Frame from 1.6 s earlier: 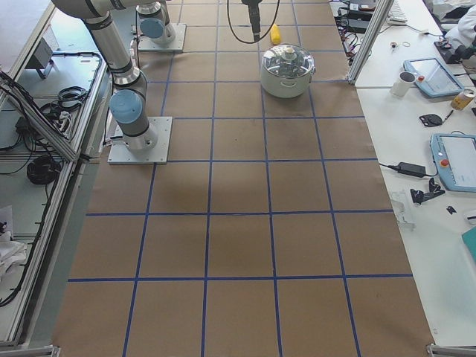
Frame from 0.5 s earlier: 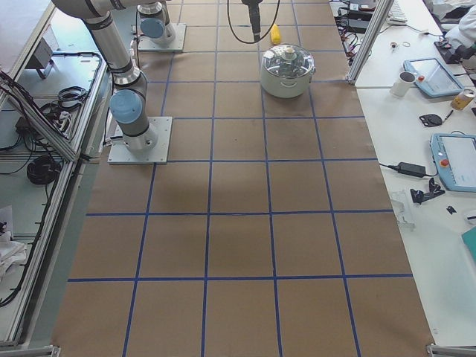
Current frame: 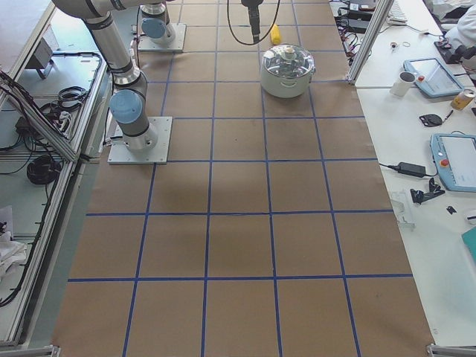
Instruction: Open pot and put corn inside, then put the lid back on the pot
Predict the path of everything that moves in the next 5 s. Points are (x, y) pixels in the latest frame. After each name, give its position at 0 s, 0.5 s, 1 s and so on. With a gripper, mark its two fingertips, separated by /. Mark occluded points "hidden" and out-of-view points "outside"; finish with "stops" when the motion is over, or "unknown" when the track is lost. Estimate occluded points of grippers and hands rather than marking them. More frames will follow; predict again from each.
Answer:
glass pot lid: (288, 60) (288, 60) (288, 60) (288, 60) (288, 60) (288, 60) (288, 59) (289, 57) (285, 52) (277, 48) (265, 48)
yellow corn cob: (275, 34) (275, 34) (275, 34) (275, 34) (275, 34) (275, 34) (275, 34) (276, 34) (277, 27) (281, 19) (290, 14)
robot's left gripper: outside outside/(283, 1) (268, 16)/(284, 18) (271, 28)/(286, 29) (271, 33)/(286, 33) (270, 36)/(284, 37) (268, 38)/(283, 39) (271, 40)/(278, 41) (271, 38)/(276, 38) (275, 26)/(281, 26) (286, 15)/(291, 14)
robot's right gripper: (256, 30)/(257, 43) (257, 34)/(260, 47) (283, 41)/(286, 53) (294, 50)/(295, 62) (293, 51)/(294, 62) (292, 52)/(293, 62) (291, 54)/(292, 61) (291, 52)/(292, 59) (290, 41)/(291, 48) (281, 37)/(282, 45) (268, 38)/(269, 45)

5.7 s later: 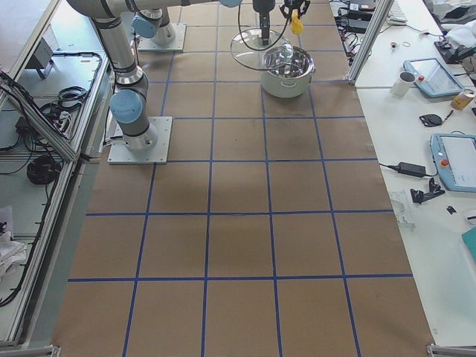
glass pot lid: (261, 49) (261, 49) (260, 51) (258, 53) (257, 54) (258, 54) (264, 51) (280, 48) (286, 54) (289, 59) (288, 58)
yellow corn cob: (296, 24) (295, 45) (294, 51) (294, 56) (289, 63) (280, 71) stops
robot's left gripper: (290, 29)/(296, 27) (289, 50)/(296, 49) (288, 60)/(294, 59) (289, 63)/(295, 62) (284, 63)/(300, 60) (283, 50)/(301, 45) (278, 10)/(298, 4) outside outside outside outside
robot's right gripper: (265, 38)/(266, 46) (265, 38)/(266, 46) (262, 40)/(263, 48) (262, 42)/(263, 50) (262, 43)/(263, 50) (262, 42)/(263, 50) (267, 40)/(269, 47) (283, 38)/(285, 44) (293, 48)/(294, 54) stops

